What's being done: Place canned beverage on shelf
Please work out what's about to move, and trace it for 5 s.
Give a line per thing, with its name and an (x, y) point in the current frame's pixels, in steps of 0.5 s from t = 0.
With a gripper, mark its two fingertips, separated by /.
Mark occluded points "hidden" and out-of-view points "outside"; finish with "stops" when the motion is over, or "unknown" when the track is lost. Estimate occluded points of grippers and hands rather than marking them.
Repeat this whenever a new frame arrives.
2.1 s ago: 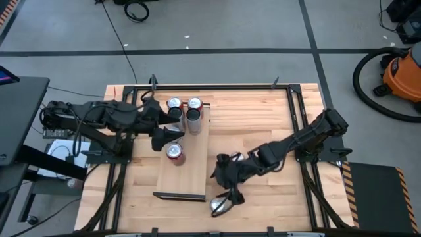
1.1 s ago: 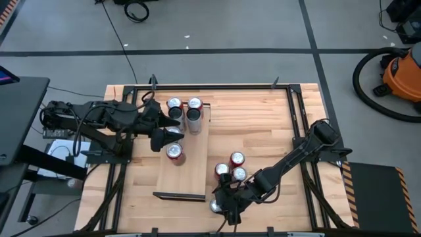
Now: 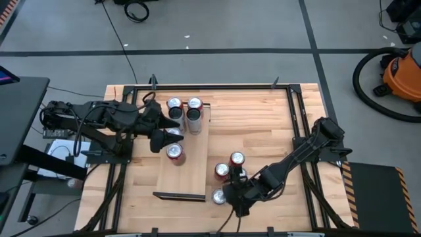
silver beverage can: (219, 197) (219, 197) (219, 192) (218, 187) (218, 187) (218, 190) hidden hidden hidden (219, 190) hidden
robot's right gripper: (227, 201)/(225, 183) (222, 200)/(219, 183) (224, 188)/(220, 171) (216, 199)/(215, 181) (216, 195)/(216, 178) (225, 198)/(216, 185) (219, 200)/(214, 183) (215, 199)/(213, 182) (221, 200)/(214, 187) (226, 198)/(214, 186) (222, 196)/(215, 177)

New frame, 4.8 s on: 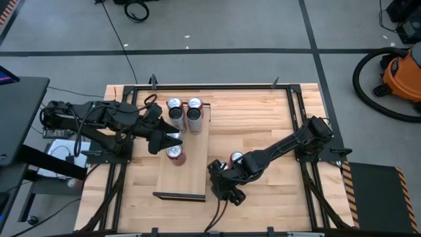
robot's right gripper: (223, 197)/(211, 180) (220, 196)/(217, 176) (230, 182)/(225, 166) (231, 186)/(229, 169) (219, 191)/(227, 176) (217, 193)/(222, 177) (217, 194)/(217, 177) (223, 200)/(216, 185) (215, 193)/(219, 176) stops

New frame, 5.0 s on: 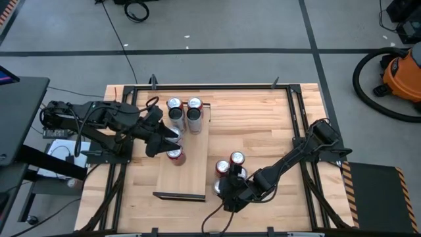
silver beverage can: (220, 188) (218, 190) (219, 189) (219, 189) (219, 189) (219, 186) (218, 188) (218, 184) (219, 181) (219, 176) (217, 157)
robot's left gripper: (178, 137)/(180, 148) (178, 137)/(180, 148) (178, 137)/(180, 147) (178, 135)/(181, 146) (179, 128)/(183, 141) (181, 120)/(185, 135) (181, 121)/(185, 135) (179, 124)/(185, 135) (179, 124)/(185, 135) (179, 129)/(183, 140) (183, 129)/(182, 145)
robot's right gripper: (218, 194)/(221, 177) (223, 198)/(217, 183) (224, 196)/(217, 178) (218, 194)/(218, 175) (217, 199)/(220, 180) (216, 196)/(219, 177) (215, 195)/(217, 177) (217, 193)/(215, 175) (220, 191)/(217, 176) (219, 186)/(217, 170) (219, 160)/(220, 145)

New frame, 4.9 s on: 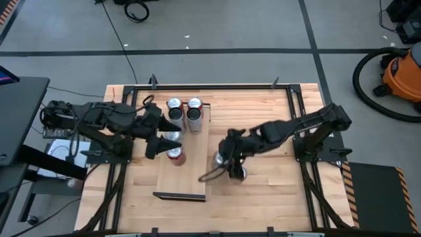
silver beverage can: (220, 161) (206, 141) (203, 140) (201, 140) (195, 140) stops
robot's left gripper: (181, 130)/(182, 144) (184, 126)/(183, 142) (183, 121)/(186, 136) (181, 112)/(187, 128) (180, 114)/(187, 129) (179, 117)/(185, 133) (176, 121)/(183, 136) (177, 124)/(182, 139) stops
robot's right gripper: (221, 167)/(221, 151) (208, 147)/(209, 131) (203, 143)/(204, 128) (202, 144)/(203, 129) (199, 146)/(199, 130) (200, 146)/(201, 130) (217, 153)/(218, 137) (221, 160)/(222, 145) (222, 160)/(225, 145) (224, 162)/(220, 147) (225, 158)/(218, 144)

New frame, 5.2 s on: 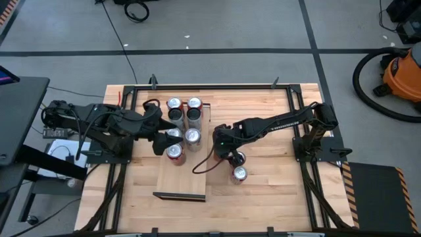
red soda can: (239, 175) (239, 175) hidden hidden hidden hidden (238, 175) (233, 179) (227, 185) (228, 186) hidden
robot's left gripper: (176, 127)/(183, 139) (176, 131)/(182, 143) (176, 133)/(181, 146) (176, 136)/(180, 149) stops
robot's right gripper: (226, 159)/(218, 143) (225, 161)/(224, 143) (233, 174)/(243, 159) (236, 177)/(249, 165) (245, 183)/(252, 166) (252, 174)/(255, 156) (247, 173)/(250, 157) (235, 195)/(239, 179) (231, 202)/(230, 184) (224, 196)/(218, 178) (228, 189)/(219, 174)

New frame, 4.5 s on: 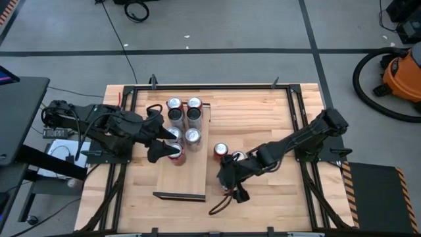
red soda can: (228, 186) hidden hidden hidden hidden hidden hidden hidden (241, 176) (241, 176) (238, 178)
robot's left gripper: (176, 138)/(180, 151) (175, 139)/(179, 151) (175, 139)/(179, 151) (175, 139)/(179, 151) (175, 138)/(179, 151) (176, 138)/(179, 152) (175, 138)/(179, 152) (175, 138)/(179, 152) (177, 126)/(182, 143) (176, 113)/(185, 127) (178, 117)/(185, 130)
robot's right gripper: (224, 196)/(218, 178) (228, 189)/(219, 174) (228, 186)/(222, 172) (222, 184)/(227, 172) (225, 181)/(234, 174) (235, 174)/(244, 166) (231, 173)/(239, 161) (240, 183)/(240, 166) (249, 182)/(250, 165) (253, 189)/(250, 172) (253, 190)/(248, 173)

